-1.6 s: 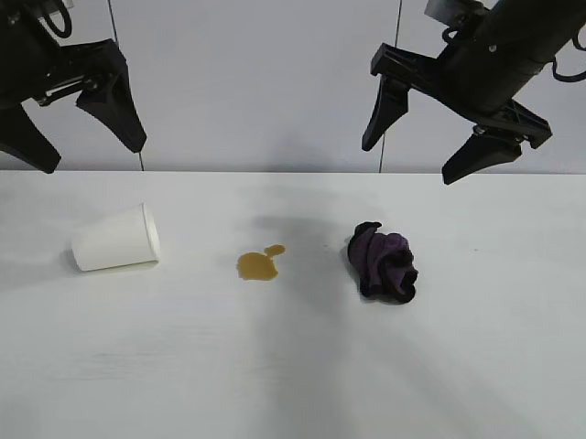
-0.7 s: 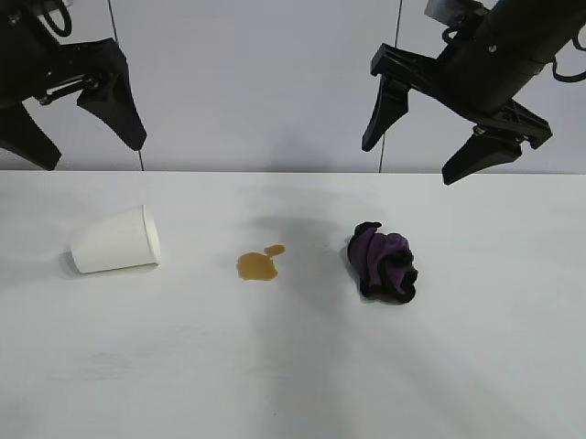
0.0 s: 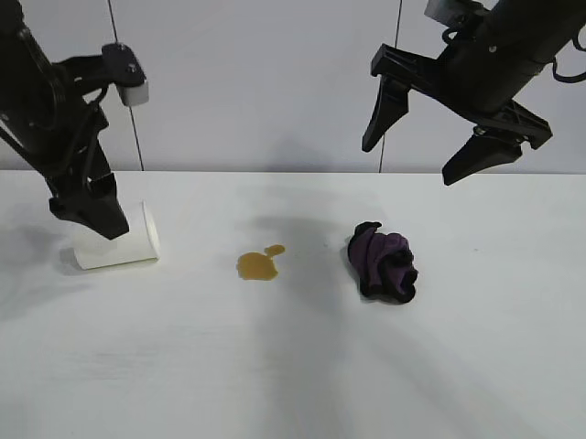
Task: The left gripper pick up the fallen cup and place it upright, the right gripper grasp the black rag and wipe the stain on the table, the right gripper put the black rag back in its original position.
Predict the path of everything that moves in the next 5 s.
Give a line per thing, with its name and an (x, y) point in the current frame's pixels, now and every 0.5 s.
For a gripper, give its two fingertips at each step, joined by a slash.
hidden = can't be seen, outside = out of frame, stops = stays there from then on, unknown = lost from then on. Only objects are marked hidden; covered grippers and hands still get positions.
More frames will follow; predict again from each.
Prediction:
white paper cup: (116, 238) (116, 239) (119, 225) (133, 166) (128, 201) (135, 276) (125, 281) stops
robot's left gripper: (117, 201)/(129, 239) (138, 243)/(145, 283) (143, 255)/(148, 278) (175, 181)/(182, 197) (169, 212)/(173, 229) (175, 275)/(178, 294) (170, 242)/(180, 265) (94, 158)/(134, 141) (86, 160)/(143, 146) (93, 166)/(151, 152) (93, 164)/(151, 150)
robot's right gripper: (383, 161)/(432, 182) (383, 161)/(432, 182) (383, 161)/(432, 182) (383, 163)/(433, 183) (383, 166)/(433, 186) (383, 166)/(433, 187) (383, 167)/(434, 187) (384, 167)/(434, 187) (401, 185)/(454, 200) (382, 244)/(428, 253) (369, 267)/(397, 272)

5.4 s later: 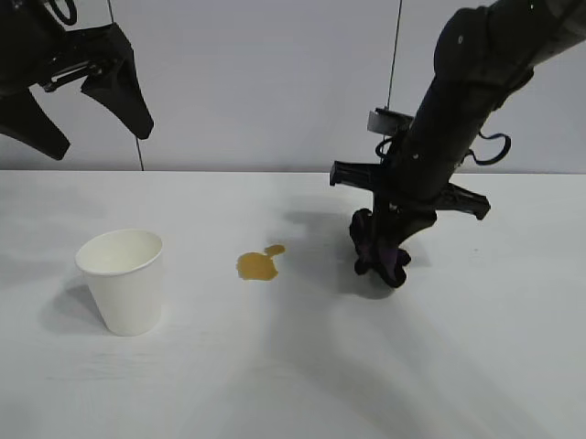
black and purple rag: (378, 248) (311, 265) (273, 270) (266, 265) (238, 276) (312, 242) (309, 245) (289, 257) (325, 259) (334, 260) (334, 260)
robot's left gripper: (93, 164)/(151, 150) (93, 164)/(151, 150) (92, 167)/(150, 153) (92, 167)/(150, 153) (92, 167)/(150, 153) (88, 168)/(146, 156) (88, 168)/(146, 156) (88, 169)/(146, 156) (88, 170)/(146, 158) (86, 175)/(145, 161) (86, 175)/(144, 161)
robot's right gripper: (376, 252)/(383, 254) (266, 222)/(274, 222) (262, 274)/(270, 273) (305, 252)/(312, 252) (233, 278)/(241, 277) (313, 248)/(320, 248) (268, 263)/(276, 263) (292, 264)/(300, 264) (330, 214)/(367, 213) (388, 196)/(436, 199) (417, 159)/(466, 174)

